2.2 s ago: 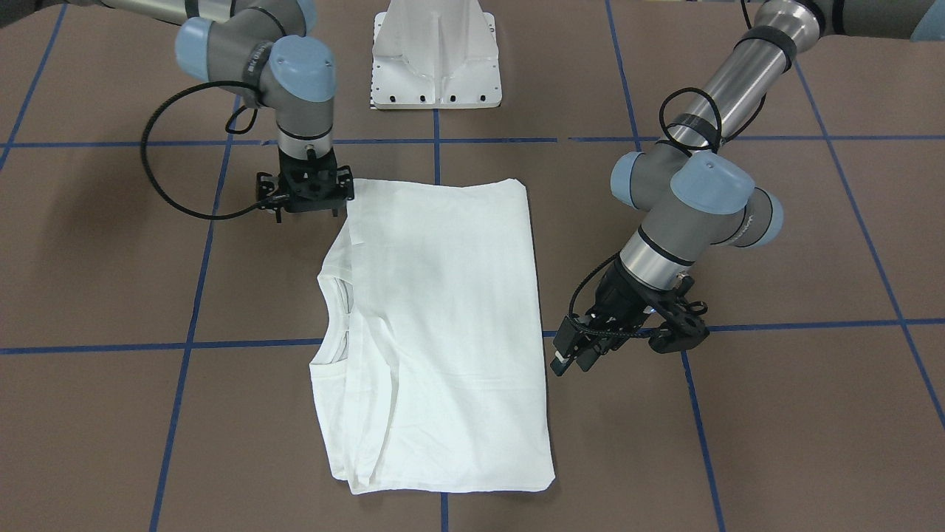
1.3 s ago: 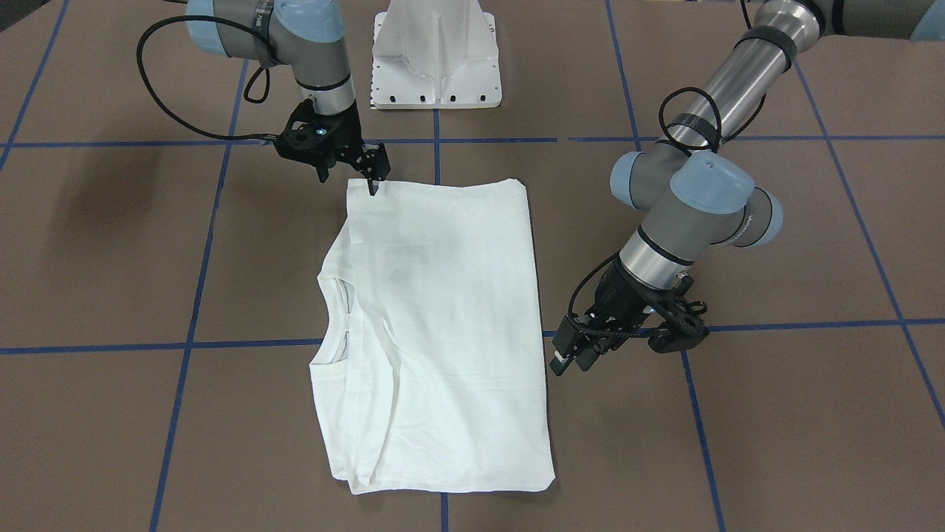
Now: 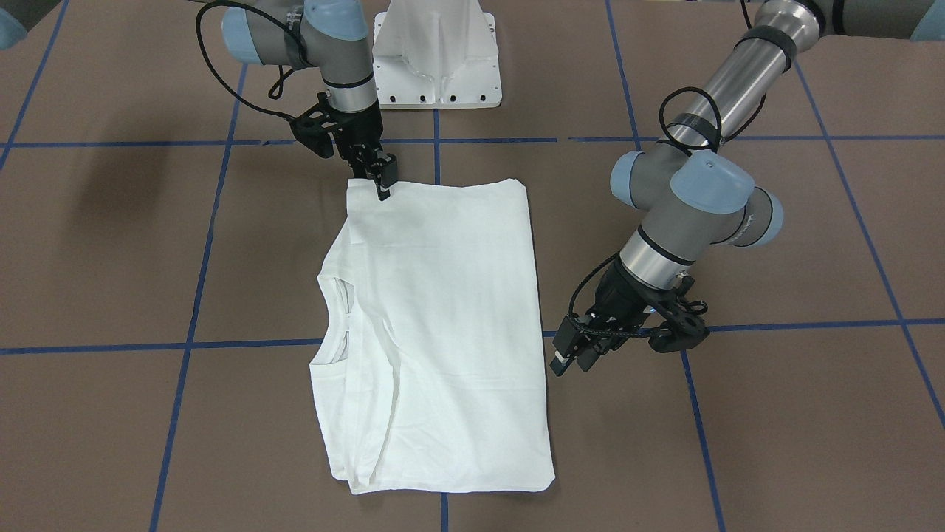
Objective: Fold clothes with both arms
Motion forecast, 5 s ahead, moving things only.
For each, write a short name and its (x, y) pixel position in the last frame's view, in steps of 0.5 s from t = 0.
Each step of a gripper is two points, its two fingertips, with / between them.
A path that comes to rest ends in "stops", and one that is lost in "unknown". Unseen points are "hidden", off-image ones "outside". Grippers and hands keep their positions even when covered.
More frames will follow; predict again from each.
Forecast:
white t-shirt: (436, 341) (436, 341) (433, 334) (425, 311) (418, 293) (415, 285) (411, 278) (409, 270) (408, 263) (408, 256) (408, 244)
robot's left gripper: (580, 370)/(555, 374) (582, 369)/(557, 373) (575, 364)/(550, 367) (572, 339)/(546, 339) (549, 258)/(525, 258) (523, 171)/(499, 174) (508, 142)/(483, 148) (504, 140)/(480, 146) (494, 145)/(488, 147) (486, 138)/(485, 138) (483, 102)/(482, 102)
robot's right gripper: (383, 199)/(365, 186) (378, 195)/(377, 194) (379, 188)/(378, 187) (372, 164)/(372, 163) (370, 134)/(369, 133) (360, 126)/(359, 126) (359, 125)/(358, 125) (359, 124)/(358, 124) (360, 124)/(359, 123) (361, 122)/(360, 121) (364, 101)/(363, 100)

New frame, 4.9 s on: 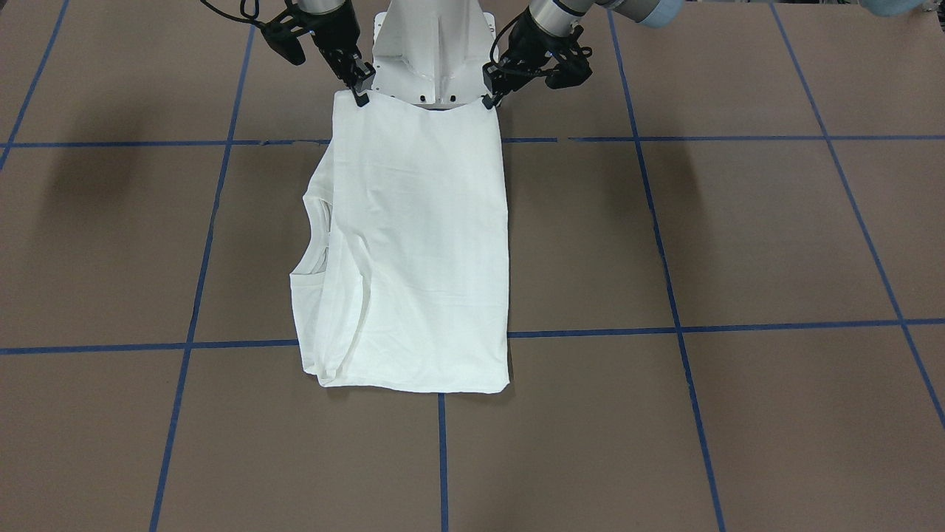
white t-shirt: (408, 250) (407, 228) (406, 247) (405, 267) (407, 274) (411, 279) stops
robot's left gripper: (484, 109)/(484, 109) (477, 77)/(477, 77) (476, 92)/(476, 92) (494, 210)/(493, 210) (515, 298)/(514, 298) (574, 364)/(546, 370) (656, 369)/(623, 369) (841, 359)/(800, 348) outside outside outside
robot's right gripper: (364, 105)/(363, 105) (354, 81)/(353, 81) (339, 112)/(339, 111) (328, 208)/(327, 207) (331, 296)/(327, 294) (268, 391)/(231, 376) (143, 415)/(85, 399) outside outside outside outside

